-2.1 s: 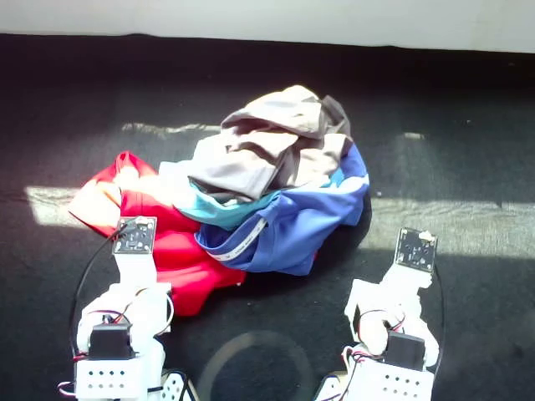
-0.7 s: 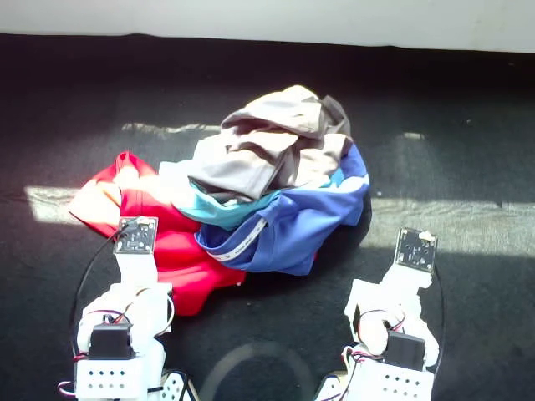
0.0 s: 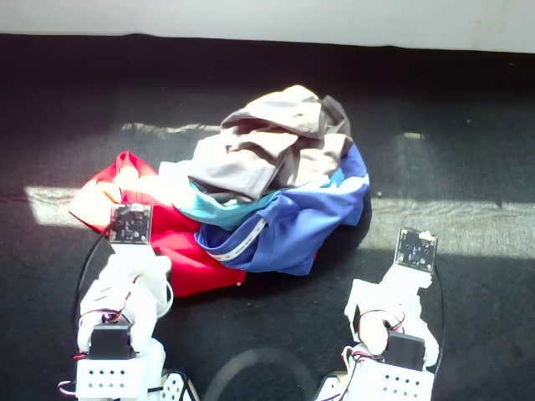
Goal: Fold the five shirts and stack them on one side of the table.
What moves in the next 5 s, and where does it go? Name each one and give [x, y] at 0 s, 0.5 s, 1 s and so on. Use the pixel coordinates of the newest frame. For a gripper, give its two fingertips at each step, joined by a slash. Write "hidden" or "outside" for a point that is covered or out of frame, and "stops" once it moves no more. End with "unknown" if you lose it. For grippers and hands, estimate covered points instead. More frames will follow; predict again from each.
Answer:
grey shirt: [274, 145] [274, 145] [274, 145] [274, 145] [274, 146] [217, 132] [118, 147] [22, 201] [8, 227] stops
turquoise shirt: [242, 190] [242, 190] [242, 190] [242, 190] [243, 194] [187, 187] [111, 202] [48, 253] [30, 284] stops
blue shirt with white print: [289, 213] [289, 213] [289, 213] [289, 213] [289, 214] [276, 208] [264, 203] stops
white shirt: hidden hidden hidden hidden hidden hidden [206, 150] [192, 152] stops
left gripper: [144, 259]/[160, 259] [120, 208]/[174, 201] [113, 195]/[177, 187] [185, 183]/[247, 191] [215, 190]/[262, 201] [133, 178]/[159, 182] [69, 166]/[82, 165] outside outside outside [102, 191]/[164, 203]
right gripper: [373, 292]/[386, 296] [373, 292]/[386, 296] [373, 292]/[386, 296] [373, 292]/[386, 296] [373, 292]/[386, 296] [373, 292]/[386, 296] [373, 292]/[386, 296] [373, 292]/[386, 296] [373, 289]/[387, 293] [373, 276]/[387, 279] [373, 253]/[387, 255]

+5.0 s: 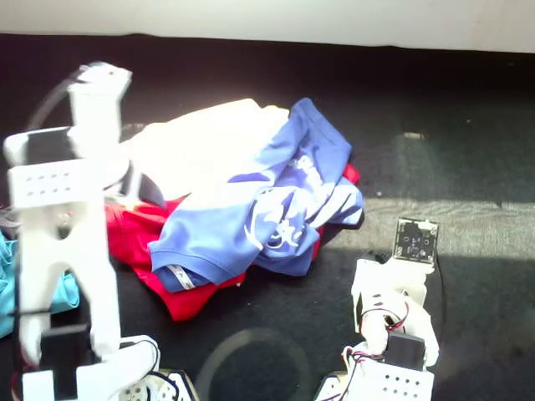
blue shirt with white print: [262, 202] [262, 202] [262, 201] [216, 213] [60, 229] [31, 249] stops
white shirt: [192, 152] [192, 152] [192, 152] [191, 150] [191, 150] [191, 150] [191, 150] [191, 150] [191, 150] [165, 151] [125, 151]
left gripper: [102, 191]/[164, 203] [150, 199]/[204, 212] [173, 221]/[208, 230] [102, 210]/[117, 212] outside outside outside [48, 150]/[102, 138] [126, 152]/[174, 152] [92, 152]/[119, 152] [21, 132]/[34, 128]
right gripper: [373, 253]/[387, 255] [370, 248]/[390, 248] [397, 213]/[446, 213] [420, 164]/[490, 165] [397, 168]/[456, 170] [386, 173]/[445, 175] [384, 178]/[443, 180] [381, 187]/[440, 189] [381, 190]/[439, 192] stops

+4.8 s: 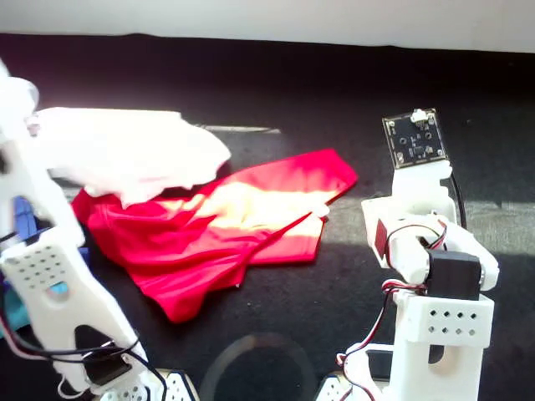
red shirt: [209, 226] [209, 226] [209, 226] [209, 226] [209, 226] [209, 226] [209, 226] [209, 226] [210, 224] [229, 214] [270, 197]
left gripper: [21, 132]/[34, 128] outside outside outside outside outside outside outside outside outside [20, 236]/[78, 236]
right gripper: [380, 194]/[438, 195] [380, 194]/[438, 195] [374, 214]/[430, 213] [373, 219]/[429, 216] [301, 217]/[370, 201] [226, 277]/[271, 241] [178, 310]/[205, 270] [164, 309]/[181, 283] [173, 293]/[182, 280] [236, 241]/[246, 232] [362, 159]/[376, 158]

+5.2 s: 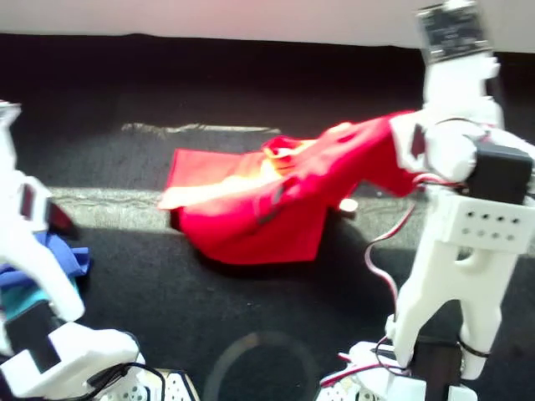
red shirt: [286, 190] [318, 173] [331, 165] [332, 163] [328, 147] [290, 102] [249, 139] [237, 166] [237, 158] [238, 143] [238, 140]
left gripper: [20, 236]/[78, 236] [141, 219]/[192, 240] [246, 232]/[288, 260] [271, 221]/[296, 238] [246, 172]/[258, 178] [157, 114]/[171, 121] [105, 140]/[118, 147] [126, 150]/[140, 154] [134, 155]/[162, 160] [136, 160]/[181, 169] [180, 184]/[223, 196]
right gripper: [413, 126]/[427, 128] [431, 56]/[446, 59] [436, 31]/[451, 33] [434, 36]/[449, 39] [427, 53]/[442, 55] [442, 9]/[460, 11] [399, 69]/[416, 71] [371, 122]/[385, 123] [371, 118]/[384, 120] [375, 103]/[389, 104] [376, 99]/[390, 101]

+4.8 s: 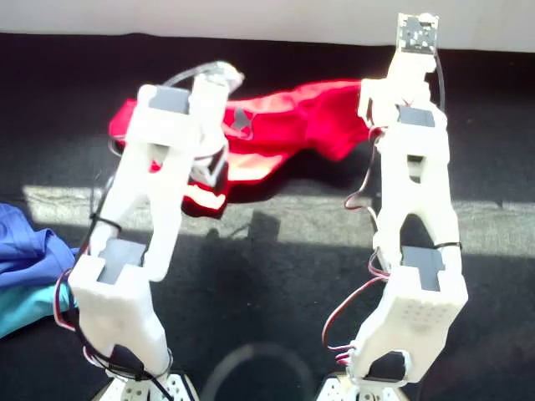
red shirt: [238, 140] [238, 140] [238, 140] [253, 150] [252, 174] [247, 183] [246, 185] [236, 189] [234, 193] [234, 193] [232, 186]
left gripper: [176, 180]/[222, 193] [186, 190]/[224, 200] [197, 189]/[215, 194] [187, 181]/[200, 185] [146, 200]/[159, 204] [126, 222]/[140, 225] [121, 230]/[135, 233] [106, 233]/[120, 235] stops
right gripper: [376, 99]/[390, 100] [376, 99]/[390, 101] [378, 101]/[391, 102] [401, 141]/[419, 144] [384, 151]/[430, 159] [330, 199]/[380, 194] [293, 241]/[334, 226] [305, 252]/[324, 246] [328, 240]/[371, 231] [322, 253]/[353, 246] [343, 230]/[364, 227]

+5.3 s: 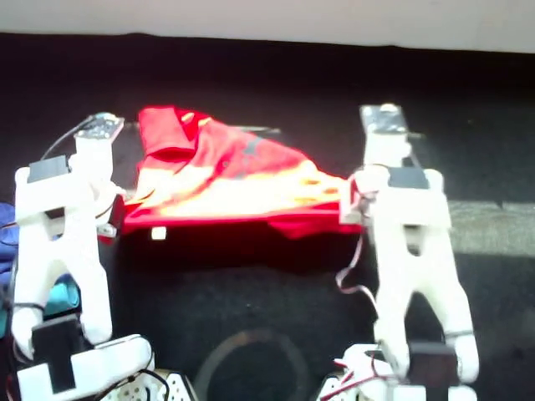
red shirt: [232, 182] [241, 181] [251, 179] [266, 200] [285, 237] [305, 252] [293, 234] [273, 212] [262, 202] [257, 201] [255, 212]
left gripper: [104, 230]/[117, 231] [77, 197]/[91, 207] [51, 165]/[64, 182] [29, 161]/[45, 183] [10, 175]/[32, 201] [8, 199]/[33, 227] [35, 179]/[53, 202] [72, 144]/[85, 160] [119, 105]/[131, 112] [127, 108]/[140, 113] [135, 134]/[148, 138]
right gripper: [355, 216]/[370, 216] [402, 149]/[422, 150] [448, 81]/[474, 83] [486, 90]/[508, 91] [519, 149]/[530, 147] [531, 213]/[533, 207] [493, 155]/[509, 151] [440, 86]/[467, 85] [381, 93]/[397, 90] [358, 99]/[372, 96] [334, 139]/[348, 134]

